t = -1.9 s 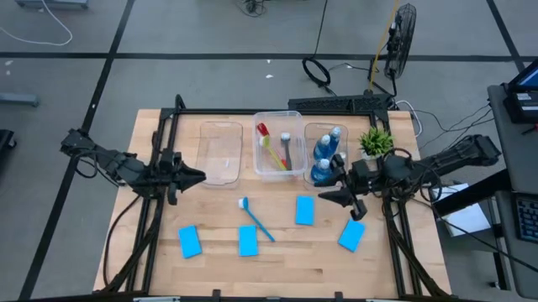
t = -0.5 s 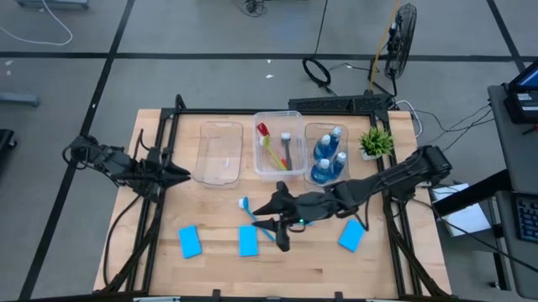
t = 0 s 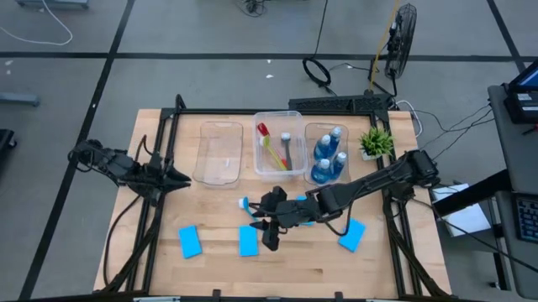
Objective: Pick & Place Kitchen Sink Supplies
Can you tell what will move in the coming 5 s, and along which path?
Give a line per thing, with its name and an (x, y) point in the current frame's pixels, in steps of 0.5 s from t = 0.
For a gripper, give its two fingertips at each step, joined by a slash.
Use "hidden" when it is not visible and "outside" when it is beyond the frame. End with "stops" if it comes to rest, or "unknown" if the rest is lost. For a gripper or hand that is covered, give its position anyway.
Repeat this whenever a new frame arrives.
blue dish brush: (256, 218) (256, 218) (256, 218) (256, 218) (256, 218) (256, 218) (256, 218) (256, 218) (257, 217) (260, 214) (257, 203)
robot's right gripper: (251, 224)/(253, 217) (253, 224)/(256, 217) (259, 222)/(262, 216) (257, 226)/(260, 220) (254, 226)/(257, 220) (254, 225)/(257, 219) (256, 224)/(261, 215) (260, 231)/(265, 222) (263, 226)/(268, 218) (269, 218)/(269, 218) (263, 212)/(264, 211)

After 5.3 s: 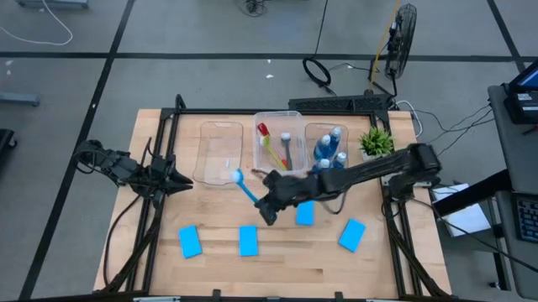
blue dish brush: (250, 191) (251, 185) (253, 171) (261, 129) (273, 116) (276, 129) (279, 142) (281, 149) stops
robot's right gripper: (255, 205)/(256, 205) (260, 207)/(260, 206) (254, 182)/(254, 182) (261, 140)/(261, 140) (273, 126)/(274, 126) (274, 143)/(274, 143) (279, 153)/(279, 153) (277, 153)/(280, 152) (274, 152)/(280, 151) (269, 143)/(273, 141) (302, 175)/(303, 174)

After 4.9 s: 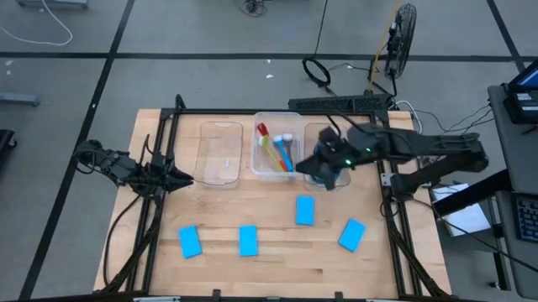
blue sponge: (351, 235) (351, 235) (351, 235) (352, 235) (352, 235) (351, 234) (345, 230) (334, 235) (324, 244) (321, 244) (310, 223)
robot's left gripper: (194, 179)/(193, 183) (194, 179)/(193, 183) (194, 179)/(193, 183) (194, 179)/(193, 183) (194, 179)/(193, 183) (194, 179)/(193, 183) (194, 179)/(193, 183) (193, 177)/(191, 180) (192, 175)/(191, 178) (204, 182)/(203, 185) (215, 189)/(214, 191)
robot's right gripper: (295, 168)/(295, 166) (340, 207)/(340, 207) (362, 225)/(364, 225) (357, 242)/(366, 241) (354, 239)/(364, 239) (351, 235)/(359, 236) (349, 228)/(350, 228) (342, 234)/(342, 234) (323, 242)/(323, 242) (324, 243)/(324, 243) (311, 221)/(311, 221)

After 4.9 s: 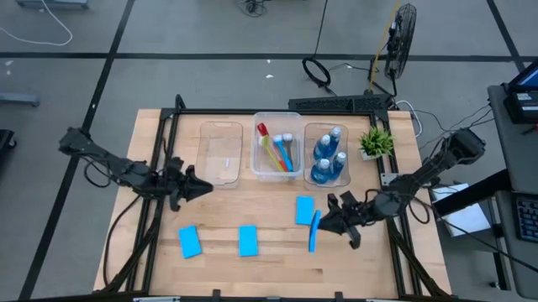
blue sponge: (314, 231) (293, 193) (281, 181) (268, 169) (265, 168) (265, 171) (265, 173) (248, 162) (213, 138) (209, 148) (221, 149)
robot's left gripper: (213, 187)/(212, 190) (222, 187)/(221, 191) (229, 177)/(228, 184) (248, 171)/(252, 187) (256, 168)/(260, 180) (261, 169)/(264, 178) (263, 175)/(263, 176) (248, 164)/(248, 165) (214, 141)/(215, 141) (209, 153)/(209, 153) (220, 152)/(220, 152)
robot's right gripper: (314, 227)/(314, 227) (296, 189)/(296, 189) (290, 165)/(290, 165) (272, 162)/(272, 162) (269, 167)/(269, 167) (269, 170)/(269, 170) (269, 172)/(269, 172) (266, 181)/(268, 176) (265, 198)/(267, 190) stops

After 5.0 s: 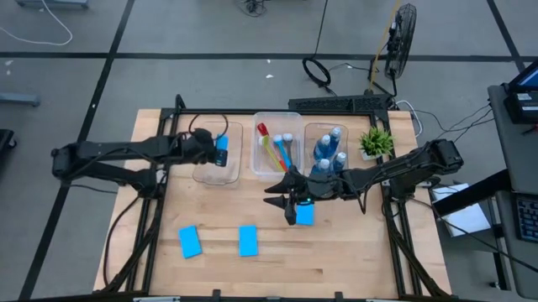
robot's left gripper: (220, 152)/(220, 152) (224, 151)/(224, 151) (228, 154)/(228, 154) (226, 154)/(227, 154) (224, 154)/(229, 154) (220, 145)/(227, 145) (219, 165)/(221, 165) (215, 183)/(217, 182) (207, 211)/(213, 210) (186, 239)/(197, 238) (174, 241)/(186, 241)

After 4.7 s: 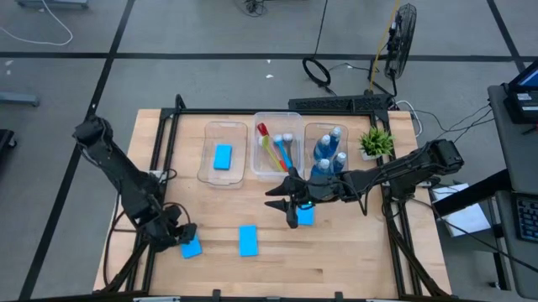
blue sponge: (190, 242) (190, 242) (190, 242) (190, 242) (190, 242) (192, 242) (201, 247) (207, 236) (200, 232) (183, 238) (181, 224)
robot's left gripper: (177, 245)/(188, 244) (171, 237)/(183, 237) (172, 239)/(184, 239) (174, 240)/(186, 240) (174, 239)/(186, 240) (176, 237)/(188, 238) (192, 244)/(196, 244) (203, 232)/(203, 232) (203, 224)/(203, 224) (187, 233)/(187, 233) (155, 235)/(155, 235)

